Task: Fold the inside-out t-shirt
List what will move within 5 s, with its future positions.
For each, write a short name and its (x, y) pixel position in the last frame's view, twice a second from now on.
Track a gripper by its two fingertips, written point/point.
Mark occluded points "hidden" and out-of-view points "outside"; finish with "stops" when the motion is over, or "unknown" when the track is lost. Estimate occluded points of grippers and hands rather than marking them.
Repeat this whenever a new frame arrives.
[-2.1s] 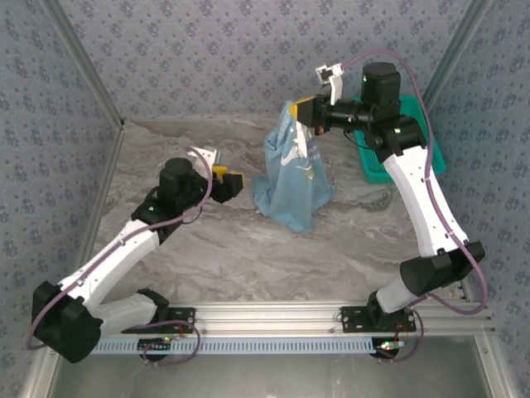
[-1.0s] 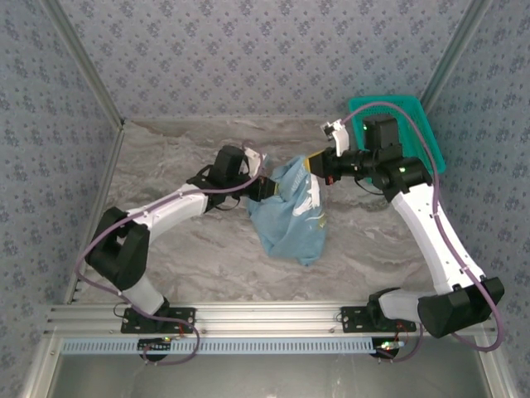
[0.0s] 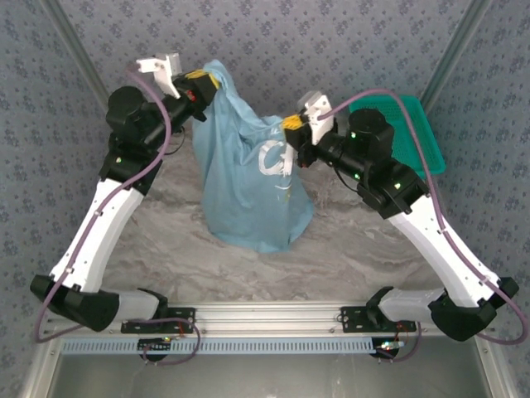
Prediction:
light blue t-shirt: (248, 172) (243, 165) (243, 152) (253, 183) (253, 187) (253, 187) (255, 162) (256, 137) (258, 111) (208, 144) (251, 169)
robot's left gripper: (213, 71)/(213, 71) (218, 48)/(218, 48) (231, 60)/(231, 60) (250, 110)/(250, 110) (248, 122)/(248, 122) (248, 123)/(248, 123) (231, 126)/(231, 126) (228, 108)/(228, 108) (159, 33)/(159, 33) (138, 1)/(138, 1) (262, 94)/(270, 96)
robot's right gripper: (284, 123)/(285, 123) (250, 173)/(251, 173) (260, 168)/(264, 161) (276, 138)/(289, 127) (272, 154)/(282, 146) (266, 155)/(271, 152) (311, 119)/(312, 119) (334, 85)/(335, 84) (350, 44)/(351, 43) (275, 72)/(276, 72) (336, 113)/(336, 113)

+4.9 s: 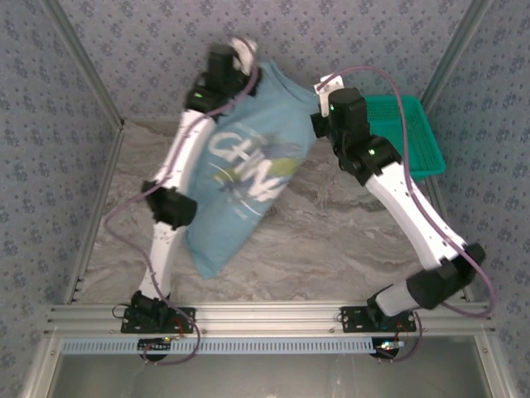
light blue t-shirt: (243, 162) (283, 200) (279, 199) (274, 198) (265, 197) (252, 194) (250, 192) (255, 192) (262, 199) (270, 207) (274, 211)
robot's left gripper: (254, 68)/(256, 69) (235, 111)/(251, 113) (213, 211)/(231, 212) (221, 207)/(221, 207) (182, 182)/(197, 176) (172, 228)/(191, 221) (182, 231)/(182, 231) (176, 180)/(176, 180) (179, 179)/(179, 179) (207, 185)/(225, 181) (280, 182)/(297, 185)
robot's right gripper: (327, 103)/(328, 102) (328, 142)/(344, 140) (327, 205)/(343, 205) (327, 206)/(339, 208) (330, 186)/(347, 188) (320, 200)/(331, 202) (326, 198)/(326, 198) (354, 168)/(354, 169) (337, 162)/(342, 163) (323, 186)/(337, 187) (329, 186)/(329, 186)

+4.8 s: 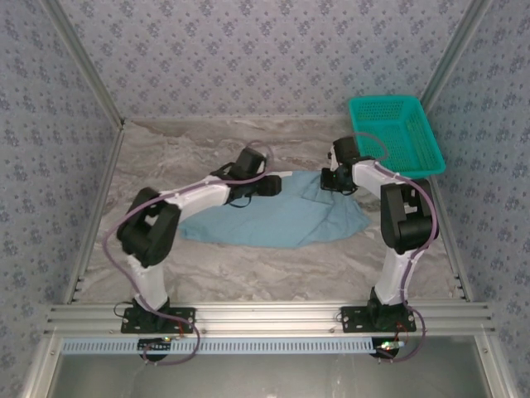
light blue t-shirt: (274, 211) (274, 211) (276, 209) (274, 213) (270, 220) (270, 221) (270, 221) (273, 219) (276, 217) (278, 217) (281, 219)
robot's left gripper: (259, 185)/(277, 185) (292, 183)/(306, 188) (304, 181)/(304, 181) (283, 162)/(283, 162) (277, 216)/(277, 216) (280, 210)/(280, 210) (278, 208)/(278, 208) (255, 198)/(269, 201) (275, 206)/(292, 215) (294, 191)/(295, 192) (298, 207)/(298, 207)
robot's right gripper: (324, 184)/(328, 185) (331, 180)/(331, 180) (333, 183)/(333, 183) (347, 181)/(347, 181) (328, 219)/(338, 218) (295, 220)/(308, 212) (299, 215)/(299, 215) (303, 195)/(303, 195) (302, 187)/(302, 187) (309, 188)/(309, 188) (315, 176)/(322, 177)

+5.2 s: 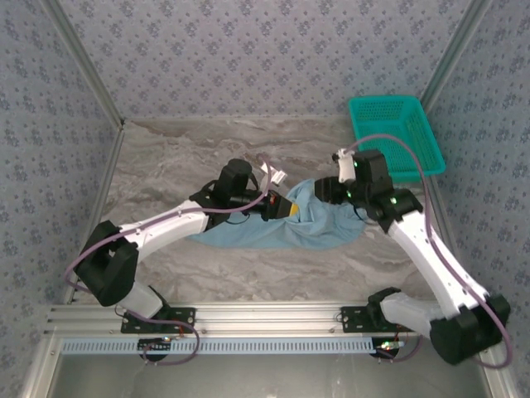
robot's left gripper: (297, 208)/(297, 208) (298, 206)/(298, 206) (285, 199)/(286, 199) (266, 194)/(276, 198) (295, 190)/(300, 196) (303, 193)/(303, 193) (306, 181)/(306, 181) (303, 181)/(305, 182) (282, 184)/(292, 191) (299, 176)/(309, 181) (292, 173)/(292, 173)
robot's right gripper: (316, 186)/(328, 184) (300, 213)/(306, 210) (311, 204)/(311, 203) (308, 193)/(308, 193) (309, 197)/(309, 197) (313, 192)/(317, 191) (310, 199)/(323, 190) (305, 191)/(305, 191) (319, 185)/(320, 185) (319, 184)/(319, 184) (327, 184)/(328, 184)

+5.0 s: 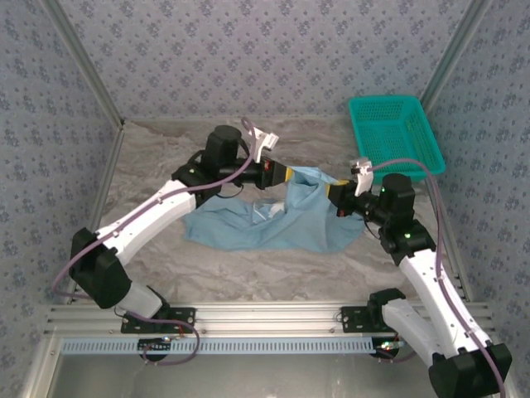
light blue t-shirt: (281, 218) (273, 221) (273, 221) (273, 221) (279, 220) (280, 220) (281, 219) (280, 218) (275, 223) (283, 231) (285, 233)
robot's left gripper: (291, 173)/(291, 173) (283, 184)/(283, 184) (283, 184)/(283, 184) (283, 184)/(283, 184) (273, 177)/(277, 178) (269, 195)/(282, 202) (282, 197)/(284, 198) (271, 192)/(271, 192) (312, 233)/(312, 233) (276, 205)/(286, 214) (200, 199)/(217, 194)
robot's right gripper: (327, 185)/(328, 184) (323, 193)/(336, 188) (294, 205)/(308, 193) (298, 196)/(302, 193) (307, 184)/(307, 183) (305, 178)/(305, 178) (307, 176)/(307, 176) (335, 171)/(336, 171) (361, 194)/(366, 195) (334, 208)/(354, 209) (308, 203)/(329, 203)

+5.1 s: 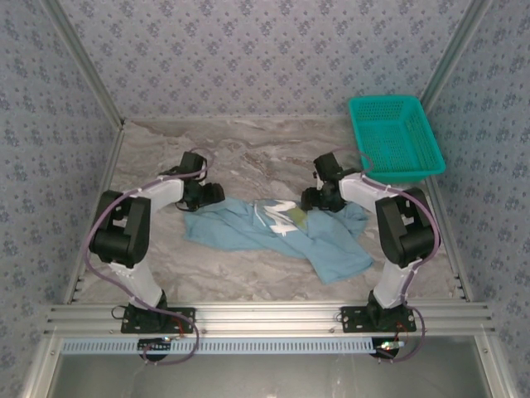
light blue t-shirt: (285, 233) (285, 190) (271, 186) (257, 183) (251, 182) (251, 182) (251, 182) (253, 189) (256, 201) (260, 212) (261, 217)
robot's left gripper: (203, 203)/(220, 198) (219, 172)/(219, 172) (203, 181)/(208, 180) (198, 206)/(213, 201) (197, 208)/(213, 202) (199, 212)/(216, 207) (204, 213)/(214, 210) (202, 213)/(202, 213) (167, 217)/(181, 211) (230, 196)/(252, 199) (246, 197)/(265, 202)
robot's right gripper: (307, 205)/(325, 206) (308, 145)/(308, 145) (317, 201)/(333, 200) (265, 198)/(283, 190) (269, 196)/(271, 194) (263, 201)/(278, 188) (276, 199)/(276, 199) (335, 178)/(336, 178) (361, 201)/(368, 202) (317, 210)/(339, 204) (325, 208)/(327, 207)

